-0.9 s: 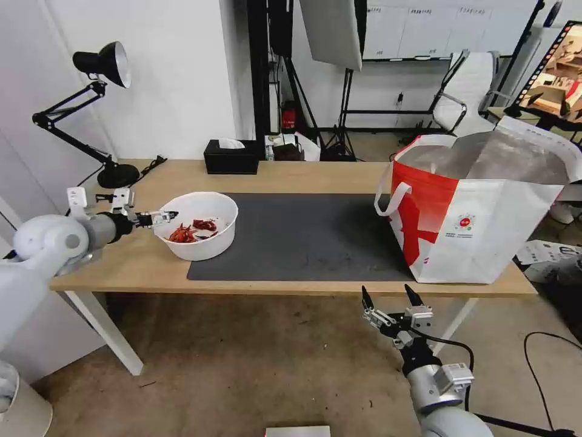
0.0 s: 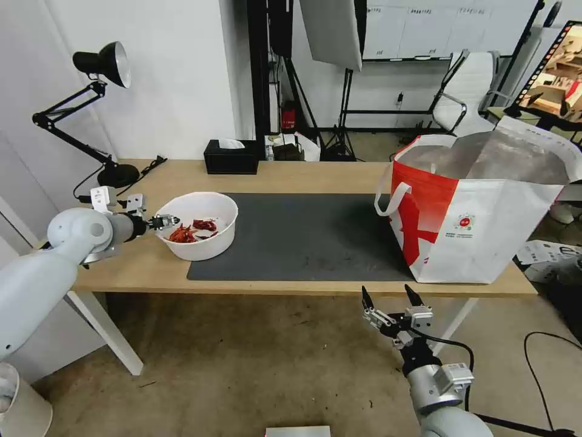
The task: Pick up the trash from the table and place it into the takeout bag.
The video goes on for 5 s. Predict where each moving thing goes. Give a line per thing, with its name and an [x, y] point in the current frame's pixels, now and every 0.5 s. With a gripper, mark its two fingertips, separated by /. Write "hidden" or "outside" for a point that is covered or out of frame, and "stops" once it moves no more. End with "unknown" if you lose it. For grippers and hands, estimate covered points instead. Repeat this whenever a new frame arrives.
white bowl with crayfish shells: [197, 226] [201, 224] [215, 202] [256, 163] [334, 132] [429, 106] [460, 110] [463, 153] [467, 185] [461, 209] hidden
robot's left gripper: [159, 222]/[178, 218] [168, 219]/[170, 219] [179, 173]/[180, 173] [205, 149]/[205, 149] [306, 89]/[306, 89] [388, 81]/[388, 81] [415, 83]/[415, 83] [425, 122]/[425, 122] [435, 152]/[435, 152] [432, 156]/[447, 164] [422, 135]/[460, 153]

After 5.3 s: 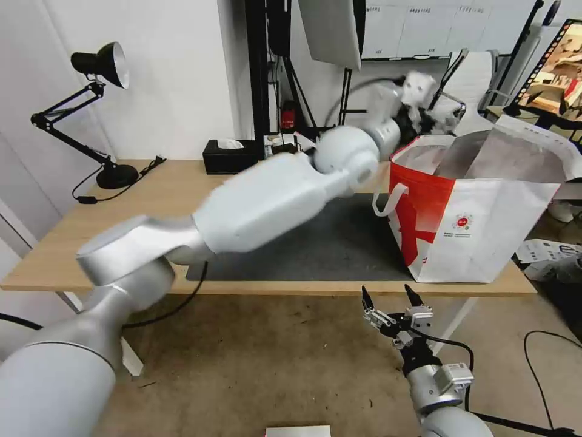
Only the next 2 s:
robot's left gripper: [413, 90]/[460, 106] [307, 80]/[354, 96] [189, 158]/[238, 172] [165, 256]/[212, 259] [168, 289]/[211, 289]

